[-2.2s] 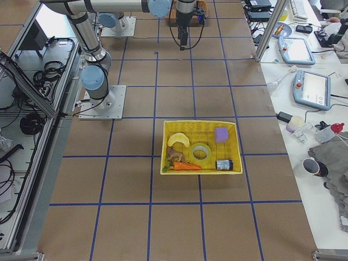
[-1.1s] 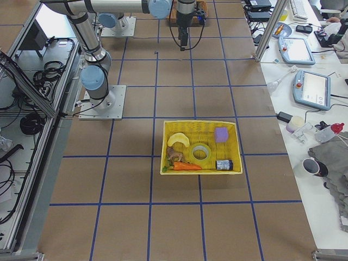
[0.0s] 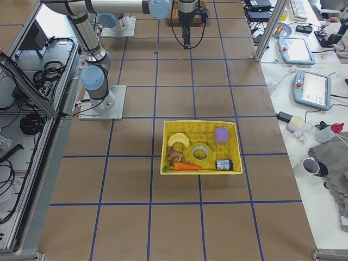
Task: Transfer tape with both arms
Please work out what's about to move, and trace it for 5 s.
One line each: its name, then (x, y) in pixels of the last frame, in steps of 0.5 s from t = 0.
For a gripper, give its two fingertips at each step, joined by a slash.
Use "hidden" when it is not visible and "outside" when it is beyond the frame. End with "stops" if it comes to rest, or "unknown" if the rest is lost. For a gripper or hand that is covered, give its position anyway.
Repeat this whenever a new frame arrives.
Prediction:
yellow tape roll: (200, 154) (200, 154) (200, 154) (200, 154) (200, 154) (200, 154) (199, 155) (199, 155) (199, 132) (200, 100) (199, 72)
right gripper: (186, 49)/(186, 46) (190, 57)/(190, 54) (194, 66)/(194, 62) (198, 74)/(198, 71) (202, 110)/(202, 105) (205, 140)/(205, 135) (202, 147)/(202, 142) (200, 154)/(200, 149) (200, 131)/(200, 127) (200, 98)/(200, 94) (200, 68)/(200, 66)

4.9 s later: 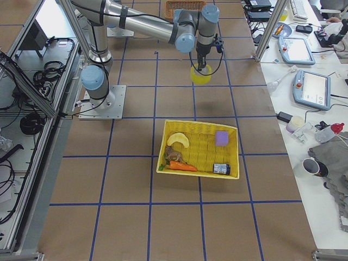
yellow tape roll: (201, 74) (194, 62) (189, 54) (189, 56) (189, 57) (189, 57) (189, 54) (189, 52) hidden hidden hidden
right gripper: (201, 71)/(201, 68) (194, 59)/(194, 57) (190, 51)/(190, 48) (193, 50)/(193, 47) (193, 50)/(193, 47) (192, 53)/(192, 49) (192, 52)/(192, 48) (192, 51)/(192, 48) (190, 50)/(190, 46) (188, 48)/(188, 45) (187, 46)/(187, 44)

